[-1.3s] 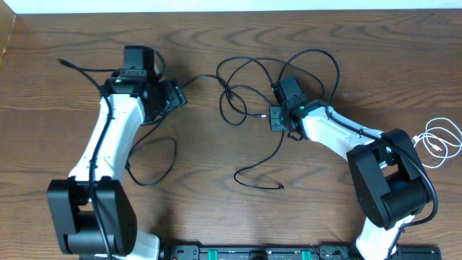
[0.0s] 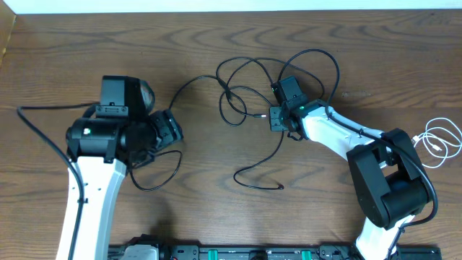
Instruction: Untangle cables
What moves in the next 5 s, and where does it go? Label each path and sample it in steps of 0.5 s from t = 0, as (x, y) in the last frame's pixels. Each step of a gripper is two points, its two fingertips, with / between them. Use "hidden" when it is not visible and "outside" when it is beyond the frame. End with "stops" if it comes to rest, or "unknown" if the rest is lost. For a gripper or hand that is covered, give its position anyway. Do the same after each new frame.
short black USB cable: (169, 137) (169, 137) (169, 137) (169, 137) (171, 135) (172, 126) (170, 118) (167, 112) (166, 111) (172, 122) (178, 135)
robot's left gripper: (155, 143)/(180, 130) (157, 166)/(178, 149) (152, 163)/(170, 143) (153, 167)/(171, 148) (158, 150)/(175, 133) (163, 122)/(178, 105) (162, 104)/(175, 89) (156, 92)/(165, 82) (152, 98)/(161, 89) (149, 115)/(159, 107) (160, 139)/(169, 135)

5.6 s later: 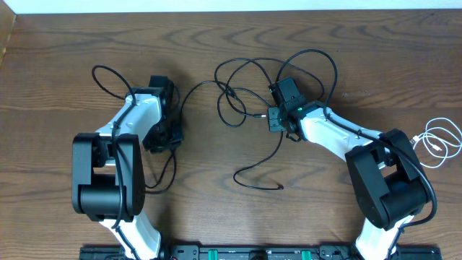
short black USB cable: (179, 139) (186, 128) (188, 124) (191, 123) (191, 121) (180, 125) (157, 128) (152, 133) (160, 139) (162, 135) (164, 131)
robot's left gripper: (162, 150)/(173, 147) (186, 131)/(196, 130) (190, 119)/(200, 118) (191, 122)/(200, 122) (193, 124)/(195, 124) (186, 136)/(187, 136) (129, 102)/(131, 101) (121, 111)/(122, 110) (151, 129)/(153, 128) (155, 123)/(166, 119) (155, 121)/(171, 118)

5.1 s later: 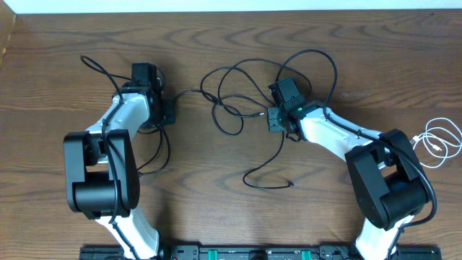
short black USB cable: (164, 131) (164, 132) (165, 134) (160, 142) (148, 166) (155, 158) (162, 150) (167, 146) (172, 143) stops
robot's left gripper: (156, 120)/(170, 118) (157, 127)/(167, 125) (162, 133)/(168, 131) (164, 144)/(166, 144) (141, 161)/(143, 160) (146, 136)/(147, 135) (167, 127)/(168, 126) (186, 121)/(187, 121) (190, 122)/(191, 121) (193, 120)/(194, 119) (194, 120)/(195, 120)
robot's right gripper: (276, 118)/(282, 118) (276, 118)/(282, 118) (276, 118)/(282, 118) (276, 118)/(282, 118) (276, 118)/(282, 118) (273, 119)/(283, 118) (269, 127)/(283, 125) (232, 133)/(251, 123) (208, 136)/(225, 122) (196, 134)/(215, 120) (188, 133)/(206, 119)

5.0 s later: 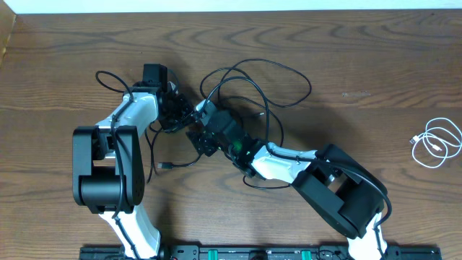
robot's left gripper: (194, 120)/(195, 120) (194, 120)/(195, 119) (195, 120)/(196, 119) (197, 120)/(198, 119) (202, 119)/(203, 118) (202, 123)/(204, 120) (201, 124)/(209, 113) (188, 114)/(193, 104) (156, 122)/(172, 106) (144, 169)/(156, 157) (174, 166)/(184, 161)
robot's right gripper: (188, 133)/(206, 119) (192, 135)/(211, 121) (197, 134)/(212, 125) (201, 133)/(210, 128) (206, 133)/(208, 132) stops

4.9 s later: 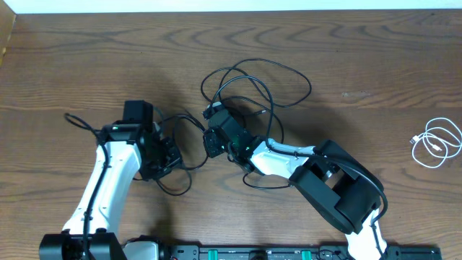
short black USB cable: (177, 149) (180, 155) (182, 162) (183, 165) (183, 165) (183, 164) (183, 162) (183, 158) (180, 154) stops
robot's left gripper: (172, 169)/(181, 163) (175, 156)/(185, 151) (178, 151)/(187, 145) (162, 154)/(176, 147) (179, 161)/(196, 155) (185, 159)/(195, 155) (191, 143)/(192, 142) (193, 134)/(194, 133) stops
robot's right gripper: (206, 135)/(206, 135) (204, 140)/(204, 140) (208, 145)/(208, 145) (208, 146)/(208, 146) (208, 146)/(208, 146) (208, 146)/(208, 146) (208, 146)/(208, 146) (207, 147)/(208, 146) (198, 151)/(208, 146) (192, 157)/(206, 150) (191, 162)/(204, 155)

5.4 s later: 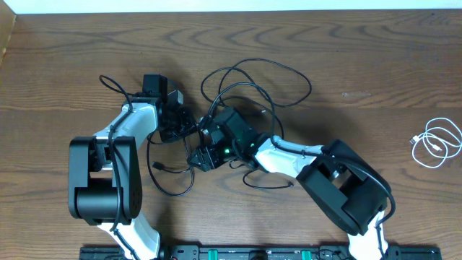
short black USB cable: (175, 153) (183, 150) (188, 147) (188, 144) (186, 143) (186, 143) (186, 144) (200, 142) (266, 126) (315, 133) (365, 139)
robot's left gripper: (194, 130)/(195, 130) (194, 130)/(195, 130) (196, 130)/(197, 129) (196, 130)/(197, 129) (197, 131)/(201, 128) (171, 126)/(183, 118) (152, 132)/(167, 121) (141, 139)/(157, 125) stops
robot's right gripper: (189, 162)/(203, 155) (188, 153)/(203, 150) (198, 143)/(214, 142) (209, 141)/(214, 140) (212, 141)/(212, 141) (212, 141)/(212, 141) (212, 140)/(212, 140) (209, 133)/(209, 133) (292, 103)/(292, 103) (382, 114)/(382, 114) (407, 111)/(437, 138)

